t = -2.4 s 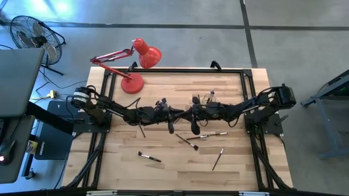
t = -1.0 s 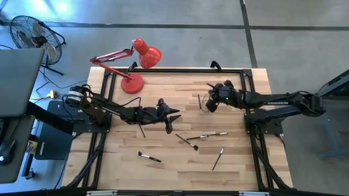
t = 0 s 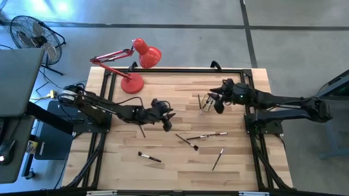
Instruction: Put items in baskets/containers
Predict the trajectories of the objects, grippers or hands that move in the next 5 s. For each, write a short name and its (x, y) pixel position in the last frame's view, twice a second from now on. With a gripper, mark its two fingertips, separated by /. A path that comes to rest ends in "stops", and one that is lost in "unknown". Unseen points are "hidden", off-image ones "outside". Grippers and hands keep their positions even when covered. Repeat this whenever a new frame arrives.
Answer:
thin dark-handled brush: (141, 127) (141, 127) (141, 127) (141, 127) (142, 127) (142, 127) (142, 127) (145, 127) (148, 126) hidden (178, 118)
robot's left gripper: (173, 109)/(175, 113) (147, 111)/(151, 113) (138, 113)/(142, 113) (133, 120)/(137, 120) (135, 116)/(139, 116) (138, 113)/(142, 113) (142, 115)/(146, 116) (144, 117)/(145, 117) (150, 115)/(150, 115) (165, 107)/(165, 107) (182, 112)/(182, 112)
robot's right gripper: (207, 94)/(209, 91) (200, 109)/(200, 105) (198, 116)/(199, 112) (198, 117)/(199, 113) (198, 117)/(199, 113) (198, 117)/(199, 113) (198, 117)/(198, 113) (198, 117)/(198, 113) (198, 117)/(198, 113) (198, 118)/(198, 114) (188, 119)/(188, 114)

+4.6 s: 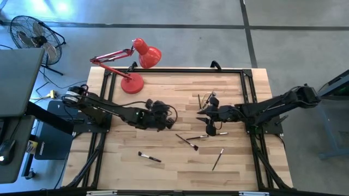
thin dark-handled brush: hidden (178, 118) (178, 118) (179, 117) (180, 116) (181, 115) (194, 106) (206, 98) (208, 99) stops
robot's left gripper: (170, 108)/(170, 108) (181, 112)/(181, 112) (181, 113)/(181, 113) (182, 113)/(182, 113) (183, 113)/(183, 113) (182, 111)/(183, 114) (181, 111)/(182, 115) (181, 111)/(182, 115) (180, 111)/(181, 116) (180, 110)/(181, 115) (185, 116)/(185, 121)
robot's right gripper: (196, 118)/(197, 114) (185, 118)/(186, 114) (181, 117)/(181, 113) (179, 116)/(179, 111) (179, 116)/(179, 115) (180, 113)/(180, 113) (198, 93)/(198, 92) (205, 92)/(206, 91) (205, 93)/(207, 89) (218, 108)/(218, 108) (231, 131)/(231, 131)

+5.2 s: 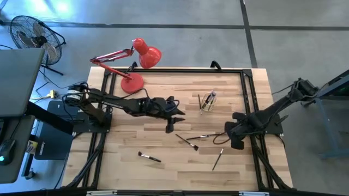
long brush with silver ferrule: (214, 134) (214, 134) (214, 134) (210, 130) (203, 124) (199, 122) (197, 121) (194, 117) (191, 112) (186, 111) (182, 111)
robot's left gripper: (185, 115)/(185, 120) (185, 116)/(185, 120) (185, 116)/(185, 121) (186, 118)/(185, 123) (185, 116)/(186, 121) (186, 114)/(187, 118) (187, 110)/(186, 114) (186, 113)/(186, 114) (179, 110)/(179, 110) (171, 110)/(171, 110) (181, 114)/(181, 114)
robot's right gripper: (230, 133)/(230, 133) (228, 135)/(228, 132) (228, 135)/(228, 132) (228, 135)/(228, 135) (217, 130)/(217, 130) (205, 128)/(205, 128) (205, 128)/(205, 128) (204, 128)/(204, 128) (206, 125)/(206, 121) (203, 123)/(204, 119) (191, 116)/(192, 111)

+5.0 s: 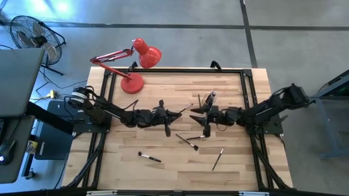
long brush with silver ferrule: (182, 111) (190, 113) (190, 113) (193, 109) (207, 95) (210, 95) (210, 96) (210, 98) (210, 99) stops
robot's left gripper: (182, 114)/(182, 114) (188, 117)/(188, 117) (187, 117)/(187, 117) (185, 114)/(186, 118) stops
robot's right gripper: (190, 116)/(191, 111) (187, 113)/(188, 108) (187, 110)/(187, 110) (188, 106)/(189, 106) (204, 90)/(204, 89) (206, 88)/(206, 88) (210, 95)/(210, 95) (208, 97)/(209, 96) (210, 93)/(213, 90) (216, 111)/(217, 108) (215, 123)/(215, 122)

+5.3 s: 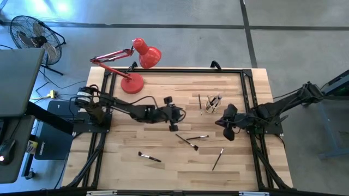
short brush with silver ferrule: (197, 138) (197, 138) (197, 138) (197, 138) (197, 138) (197, 138) (197, 138) (198, 132) (196, 128) (191, 127) (189, 126)
robot's left gripper: (183, 109)/(184, 114) (180, 110)/(181, 115) (180, 121)/(182, 125) (182, 124)/(184, 129) (183, 126)/(184, 131) (183, 126)/(184, 131) (183, 127)/(184, 132) (184, 130)/(184, 136) (183, 127)/(184, 133) (183, 125)/(184, 130) (182, 124)/(183, 130)
robot's right gripper: (215, 123)/(215, 123) (210, 120)/(210, 120) (208, 129)/(208, 129) (211, 137)/(211, 135) (209, 137)/(209, 134) (210, 138)/(210, 135) (209, 137)/(209, 137) (212, 131)/(212, 131) (204, 127)/(204, 127) (202, 126)/(202, 126) (200, 127)/(200, 127)

